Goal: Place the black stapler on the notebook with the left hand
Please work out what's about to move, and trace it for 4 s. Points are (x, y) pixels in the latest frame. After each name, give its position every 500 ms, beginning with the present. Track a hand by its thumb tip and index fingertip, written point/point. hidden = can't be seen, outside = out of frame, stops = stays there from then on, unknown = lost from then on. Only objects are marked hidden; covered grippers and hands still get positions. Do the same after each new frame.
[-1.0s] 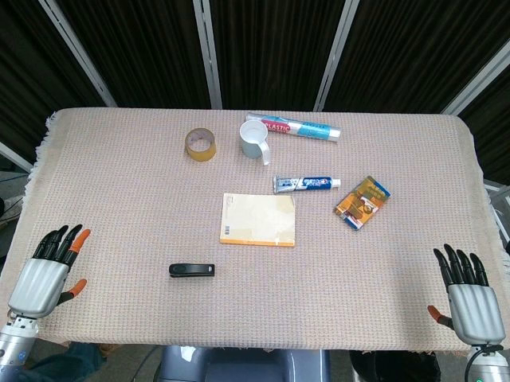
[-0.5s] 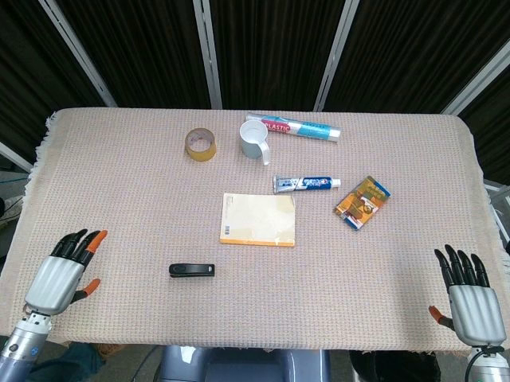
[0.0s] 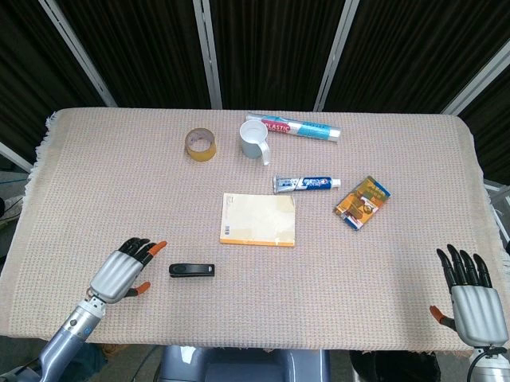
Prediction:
black stapler: (192, 270) (192, 270) (192, 270) (193, 269) (191, 259) (213, 228) (244, 220) (254, 224) (254, 224)
left hand: (149, 283)/(166, 243) (177, 284)/(194, 251) (192, 281)/(205, 257) (195, 275)/(201, 263) (194, 264)/(198, 252) (215, 235)/(218, 222) (246, 225)/(249, 213) (255, 231)/(267, 204) (242, 236)/(260, 190)
right hand: (431, 306)/(438, 249) (433, 307)/(440, 250) (435, 307)/(443, 250) (435, 307)/(444, 250) (434, 307)/(442, 250) (435, 306)/(445, 247) (442, 299)/(455, 240) (445, 301)/(459, 242) (442, 300)/(454, 241)

